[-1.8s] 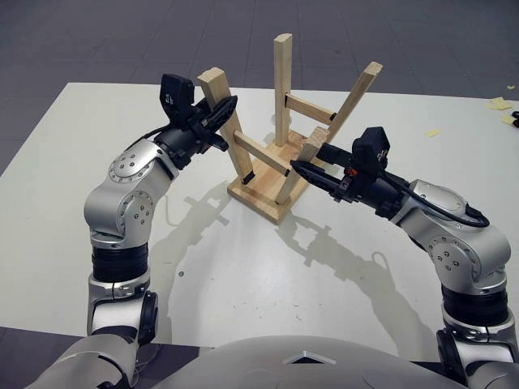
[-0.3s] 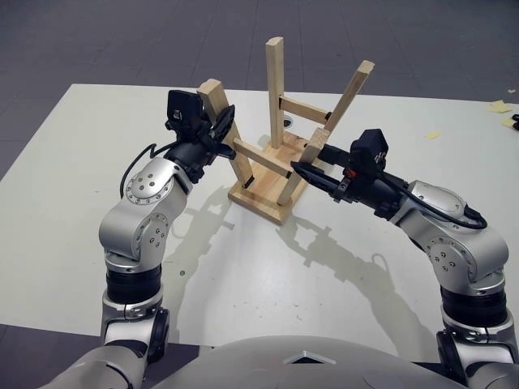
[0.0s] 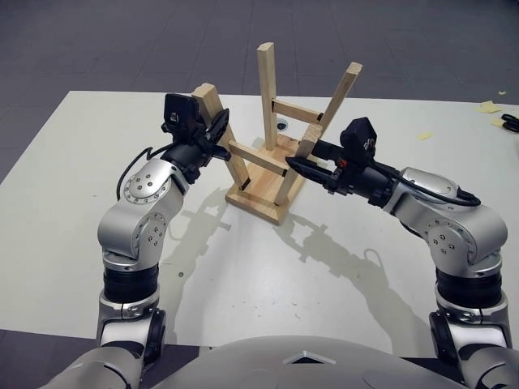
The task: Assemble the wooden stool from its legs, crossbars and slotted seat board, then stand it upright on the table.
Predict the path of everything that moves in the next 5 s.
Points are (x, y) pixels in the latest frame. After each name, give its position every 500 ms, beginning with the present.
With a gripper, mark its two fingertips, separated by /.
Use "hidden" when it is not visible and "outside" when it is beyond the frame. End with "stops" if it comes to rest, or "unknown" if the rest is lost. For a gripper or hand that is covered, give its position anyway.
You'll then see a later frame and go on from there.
wooden stool: (275, 149) (264, 150) (276, 155) (277, 155) (278, 149) (277, 149) (277, 149) (277, 150) (277, 151) (275, 154) (276, 149)
left gripper: (199, 105)/(228, 109) (191, 106)/(219, 110) (208, 120)/(236, 125) (208, 121)/(236, 126) (213, 128)/(242, 133) (177, 37)/(233, 38) (176, 9)/(238, 9) (210, 30)/(262, 31) (193, 7)/(251, 7) (206, 39)/(258, 41) (176, 38)/(222, 30)
right gripper: (285, 159)/(300, 142) (276, 153)/(293, 139) (281, 123)/(306, 113) (304, 77)/(330, 78) (307, 72)/(334, 74) (305, 76)/(332, 78) (304, 79)/(331, 81) (301, 87)/(328, 89) (272, 31)/(304, 35) (287, 60)/(315, 65) (390, 36)/(422, 37)

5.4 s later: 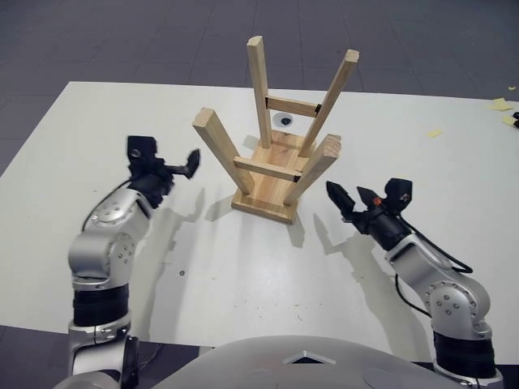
wooden stool: (275, 149) (284, 146) (279, 146) (274, 145) (270, 145) (268, 146) (263, 150) (265, 152) (268, 153) (271, 153) (275, 154)
left gripper: (152, 147)/(198, 149) (200, 166)/(239, 172) (145, 134)/(192, 137) (91, 102)/(144, 102) (61, 78)/(118, 77) (94, 81)/(149, 82) (127, 116)/(169, 131) (166, 145)/(194, 163) (208, 170)/(222, 188) (228, 172)/(235, 184) (217, 137)/(225, 139)
right gripper: (327, 182)/(357, 186) (326, 169)/(359, 170) (312, 178)/(342, 173) (299, 187)/(326, 176) (308, 171)/(337, 162) (309, 150)/(335, 140) (305, 184)/(323, 165) (303, 197)/(317, 176) (300, 201)/(311, 181) (304, 193)/(313, 178) (319, 169)/(324, 166)

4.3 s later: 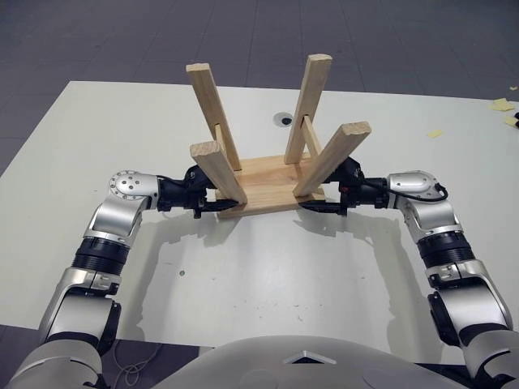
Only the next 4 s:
wooden stool: (270, 153) (274, 154) (277, 154) (280, 155) (280, 155) (282, 157) (283, 158) (288, 128) (316, 96)
left gripper: (233, 186)/(239, 203) (221, 151)/(229, 157) (210, 116)/(218, 111) (196, 97)/(209, 93) (185, 139)/(206, 168) (206, 156)/(220, 179) (228, 173)/(234, 190) (223, 133)/(228, 133) (185, 62)/(189, 49)
right gripper: (298, 203)/(308, 183) (313, 179)/(320, 171) (327, 154)/(331, 158) (339, 149)/(344, 155) (337, 212)/(354, 183) (325, 211)/(338, 189) (313, 211)/(322, 194) (335, 157)/(339, 157) (386, 75)/(380, 94)

